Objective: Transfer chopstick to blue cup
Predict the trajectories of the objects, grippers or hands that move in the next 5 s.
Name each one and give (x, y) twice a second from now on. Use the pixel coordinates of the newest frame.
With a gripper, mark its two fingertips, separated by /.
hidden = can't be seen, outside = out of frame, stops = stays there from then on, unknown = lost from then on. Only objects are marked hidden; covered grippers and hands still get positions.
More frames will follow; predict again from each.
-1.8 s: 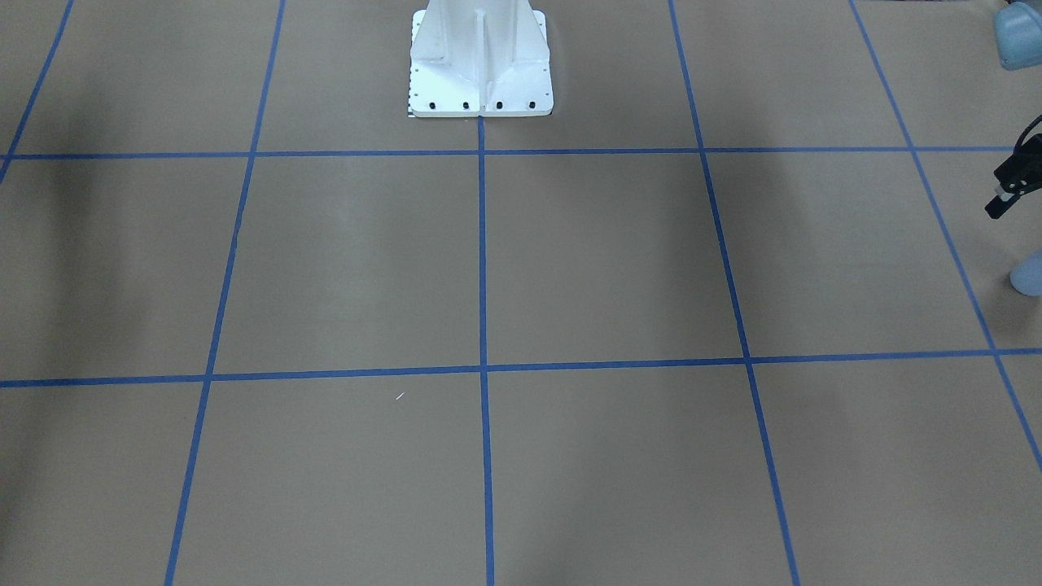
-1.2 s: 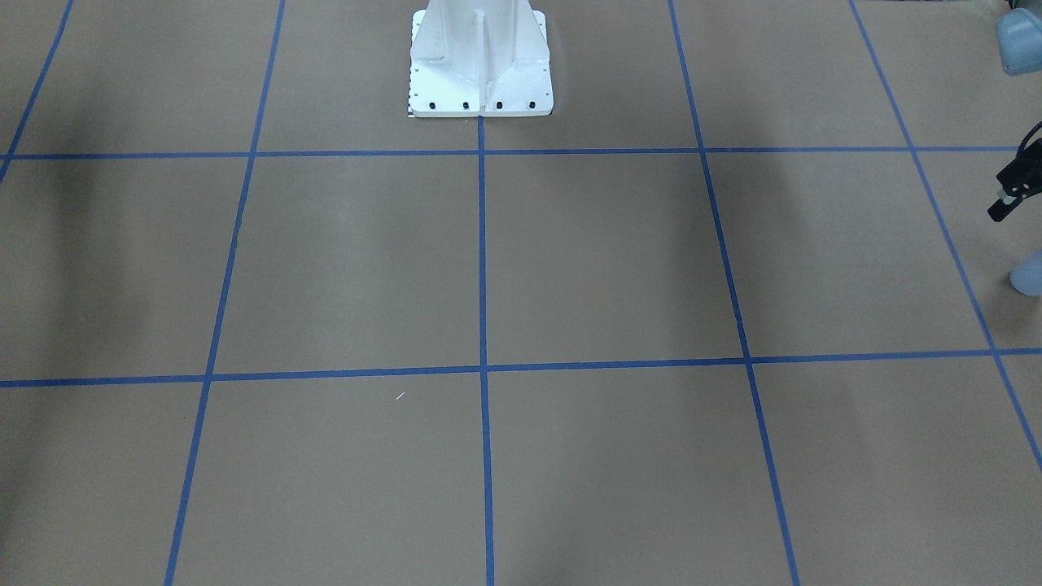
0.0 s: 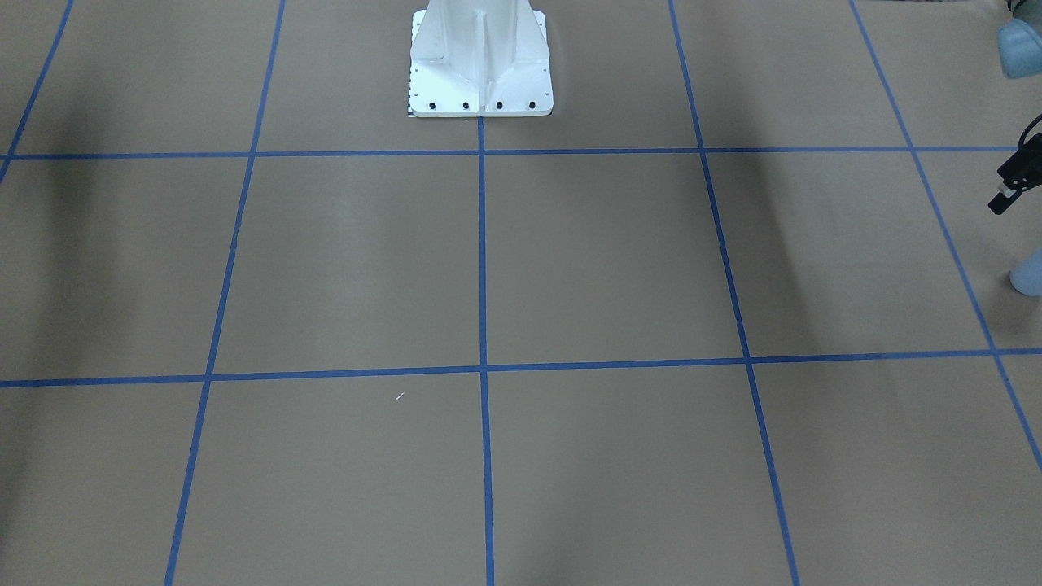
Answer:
blue cup: (1034, 272) (1034, 272) (1034, 272) (1034, 272) (1034, 272) (1034, 272) (1034, 272) (1033, 271) (1030, 268) (1026, 266) (1003, 256)
robot's left gripper: outside/(993, 214) (1040, 242)/(984, 230) outside/(992, 234) outside outside outside outside outside outside outside outside

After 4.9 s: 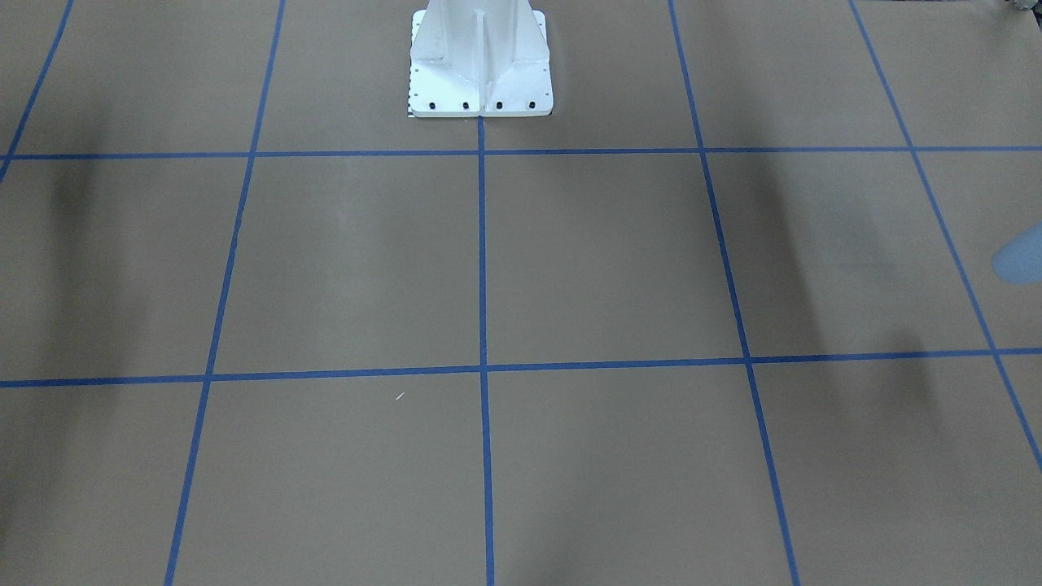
blue cup: (1024, 256) (833, 257) (640, 262) (556, 280) (503, 295) (483, 301) stops
robot's left gripper: outside (915, 255)/(912, 255) (672, 258)/(669, 258) (535, 283)/(533, 283) (516, 293)/(513, 293) (508, 294)/(505, 295) (519, 293)/(492, 297) (580, 254)/(520, 259) (673, 228)/(614, 232) (700, 232)/(641, 235) (700, 237)/(642, 241)

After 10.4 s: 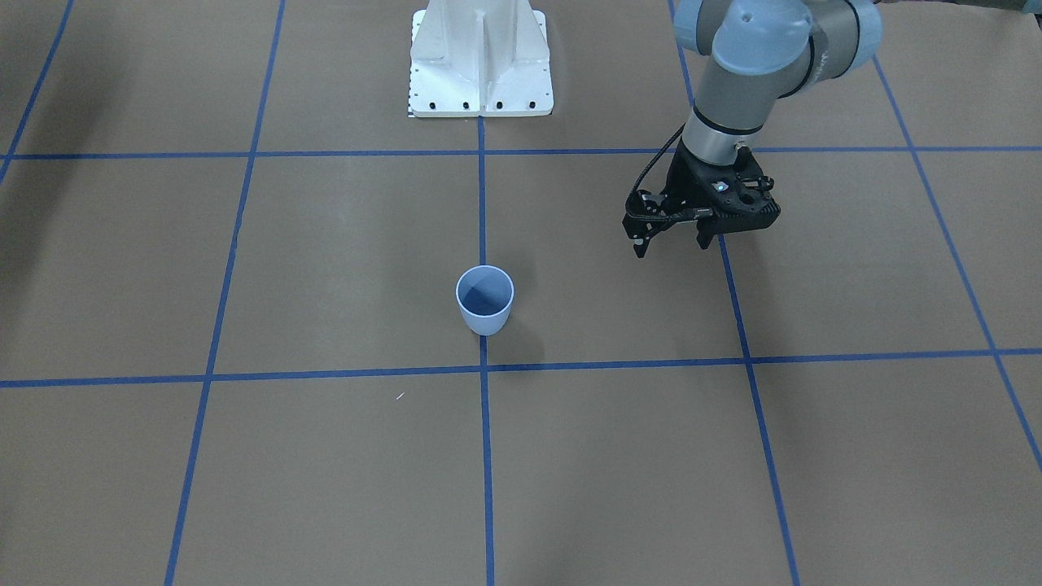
pink chopstick: hidden hidden hidden hidden (352, 269) (406, 254) (460, 238) (461, 248) (464, 256) (473, 258) (482, 259)
robot's left gripper: (698, 246)/(640, 253) (693, 249)/(635, 257) (693, 248)/(635, 255) (700, 252)/(640, 257) (712, 258)/(652, 263) (714, 259)/(653, 264) (714, 260)/(654, 266) (714, 261)/(654, 266) (716, 262)/(656, 268) (751, 269)/(689, 274) (881, 273)/(814, 273)
robot's right gripper: outside outside outside (19, 221)/(13, 220) (337, 196)/(329, 195) (429, 180)/(421, 178) (448, 179)/(440, 178) (456, 191)/(447, 189) (466, 200)/(420, 191) (360, 224)/(295, 207) (113, 265)/(44, 259)

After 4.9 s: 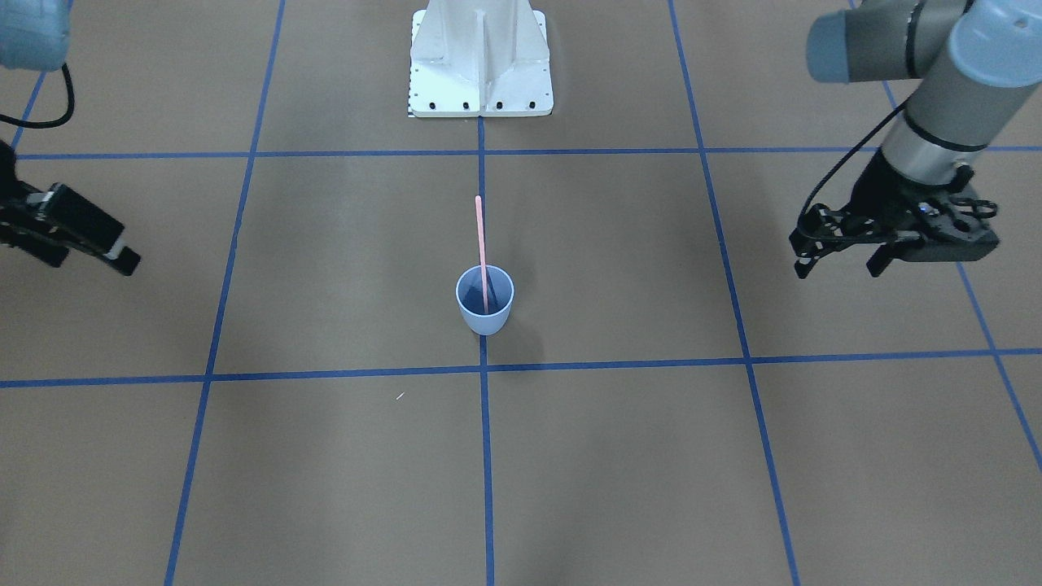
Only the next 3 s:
robot's left gripper: (864, 274)/(798, 274) (1001, 270)/(931, 262) (1024, 269)/(956, 259) stops
robot's right gripper: (139, 262)/(72, 254) outside outside outside outside stops

